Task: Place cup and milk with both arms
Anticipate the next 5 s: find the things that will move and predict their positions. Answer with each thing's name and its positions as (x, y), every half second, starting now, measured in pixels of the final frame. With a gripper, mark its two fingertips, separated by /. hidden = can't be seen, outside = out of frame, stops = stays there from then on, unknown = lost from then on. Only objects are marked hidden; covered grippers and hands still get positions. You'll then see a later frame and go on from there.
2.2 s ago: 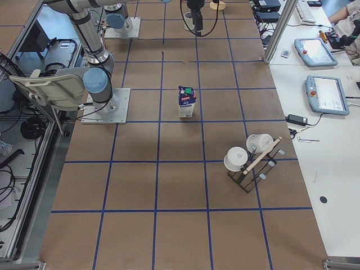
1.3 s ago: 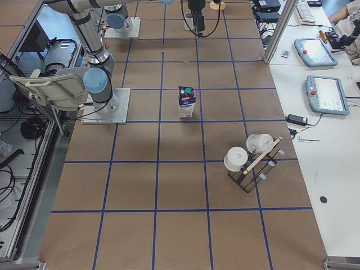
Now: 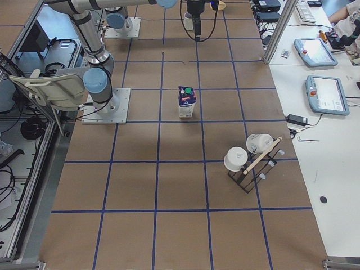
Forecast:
white cup: (189, 21) (189, 21) (189, 21) (189, 21) (189, 21) (189, 21) (188, 25) (187, 31) (186, 38) (179, 46) (174, 53)
left gripper: outside outside outside outside outside (190, 24)/(190, 19) (189, 27)/(189, 22) (187, 33)/(188, 28) (186, 38)/(187, 34) (180, 47)/(181, 42) (177, 53)/(177, 48)

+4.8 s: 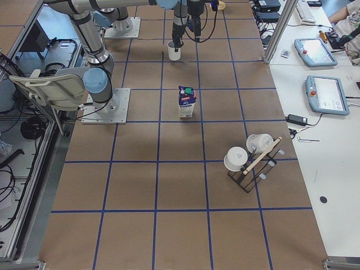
blue and white milk carton: (187, 102) (187, 102) (187, 102) (187, 102) (187, 102) (187, 102) (187, 102) (188, 99) (190, 94) (189, 70) (184, 60)
right gripper: (197, 42)/(197, 35) (197, 42)/(197, 35) (198, 50)/(198, 43) (198, 66)/(198, 59) (198, 82)/(198, 74) (195, 92)/(195, 84) (190, 99)/(190, 91) (190, 95)/(190, 88) (193, 88)/(193, 83) (191, 64)/(191, 59) (186, 54)/(186, 49)

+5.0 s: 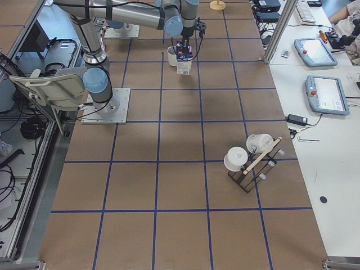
blue and white milk carton: (184, 59) (181, 59) (179, 60) (178, 60) stops
right gripper: (186, 53)/(186, 48) (182, 53)/(182, 49) (180, 53)/(180, 49) (179, 54)/(179, 49) (177, 55)/(177, 49) (188, 53)/(188, 47) (200, 51)/(200, 44) (201, 42)/(201, 36) (202, 35)/(201, 29) stops

